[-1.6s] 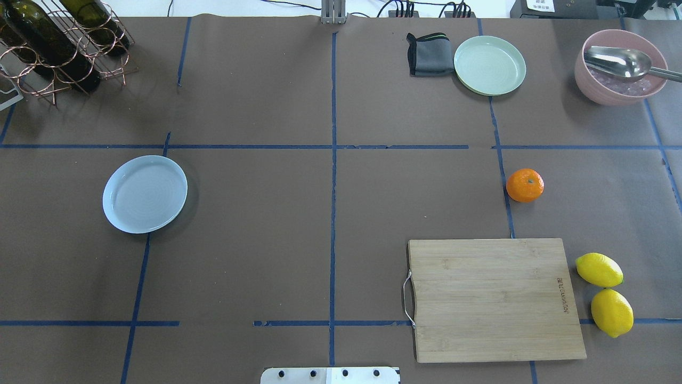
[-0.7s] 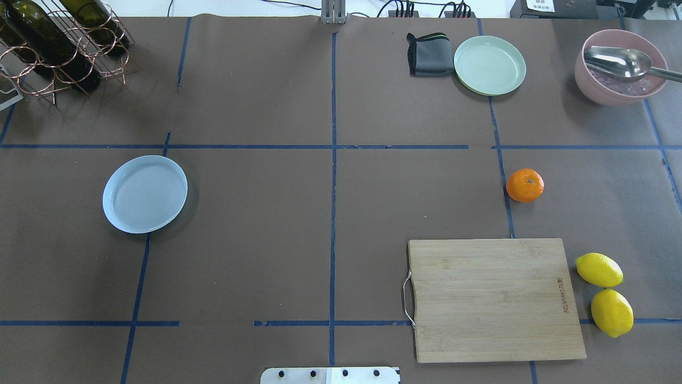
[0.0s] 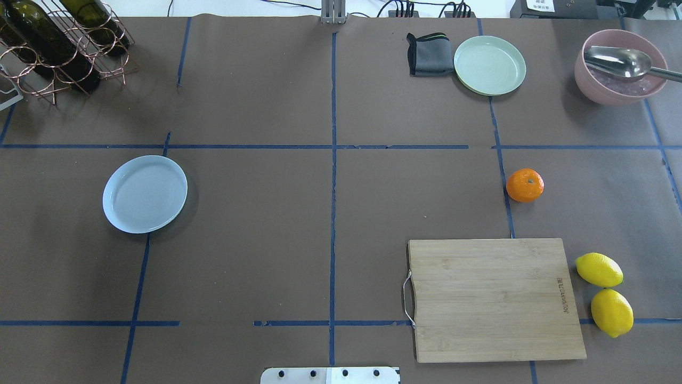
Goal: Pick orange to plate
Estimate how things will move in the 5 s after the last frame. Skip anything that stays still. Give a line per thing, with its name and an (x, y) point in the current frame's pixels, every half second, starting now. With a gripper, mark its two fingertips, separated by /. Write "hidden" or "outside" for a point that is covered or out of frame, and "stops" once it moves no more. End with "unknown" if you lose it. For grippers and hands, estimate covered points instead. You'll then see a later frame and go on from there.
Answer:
light blue plate: (145, 194) (145, 194) (145, 194) (145, 194) (145, 194) (145, 194) (145, 194) (145, 194) (146, 194) (170, 176) (254, 153)
robot's left gripper: outside outside (23, 185)/(58, 181) (57, 196)/(92, 191) (79, 195)/(113, 191) (90, 197)/(119, 194) (97, 199)/(119, 197) (109, 196)/(111, 196) (107, 196)/(107, 196) (122, 153)/(122, 153) (210, 143)/(211, 142)

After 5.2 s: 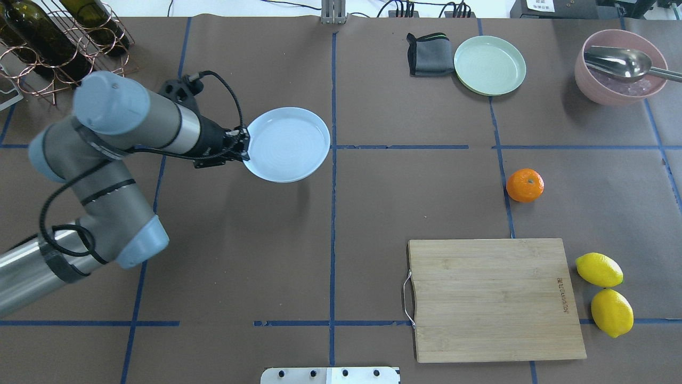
light blue plate: (286, 145) (313, 164) (326, 175) (327, 178) stops
orange: (524, 186) (524, 186) (524, 186) (524, 186) (524, 186) (524, 186) (524, 186) (524, 186) (524, 186) (512, 178) (475, 162)
robot's left gripper: (244, 156)/(244, 156) (285, 184)/(286, 184) (284, 192)/(295, 187) (248, 172)/(286, 161) (208, 142)/(250, 139) (197, 133)/(240, 131) (186, 128)/(229, 124) (183, 129)/(226, 125) (183, 131)/(226, 127) (178, 133)/(222, 130) (140, 124)/(185, 127)
robot's right gripper: outside (651, 110)/outside (624, 116)/(668, 119) (572, 134)/(616, 136) (537, 158)/(577, 158) (518, 174)/(557, 172) (509, 180)/(547, 177) (508, 185)/(546, 183) (504, 187)/(541, 184) (502, 184)/(530, 182) (456, 160)/(486, 158)

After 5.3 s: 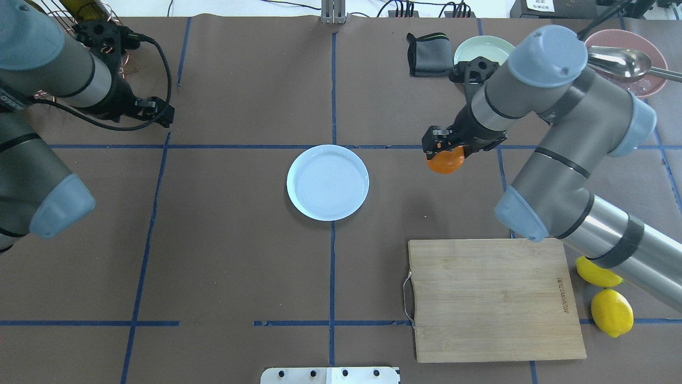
orange: (445, 156) (351, 169) (338, 178) stops
robot's left gripper: (92, 107)/(139, 116) (14, 90)/(63, 105) outside/(44, 105) outside/(29, 104) outside outside outside stops
robot's right gripper: (403, 156)/(434, 156) (334, 169)/(365, 169) (317, 182)/(348, 180) (305, 169)/(345, 167) (364, 127)/(408, 125) (510, 91)/(551, 85) (632, 90)/(668, 81) outside outside outside outside

